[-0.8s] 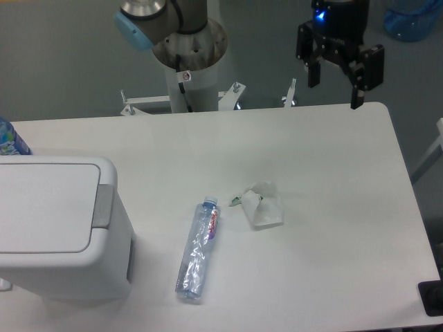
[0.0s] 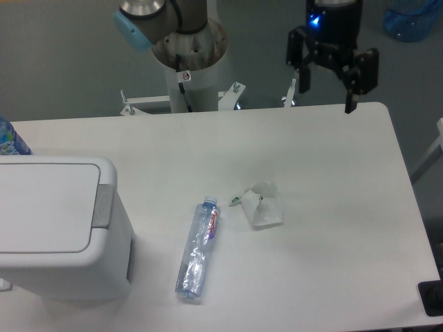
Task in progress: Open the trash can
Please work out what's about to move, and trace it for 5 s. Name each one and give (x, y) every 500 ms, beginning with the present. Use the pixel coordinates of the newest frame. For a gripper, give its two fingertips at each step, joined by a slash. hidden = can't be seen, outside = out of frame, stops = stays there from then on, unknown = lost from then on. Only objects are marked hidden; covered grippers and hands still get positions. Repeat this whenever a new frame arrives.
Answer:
gripper: (353, 106)/(310, 89) (310, 138)/(259, 125) (249, 170)/(195, 158) (189, 205)/(135, 193) (165, 217)/(113, 203) (160, 221)/(108, 206) (158, 223)/(106, 208) stops

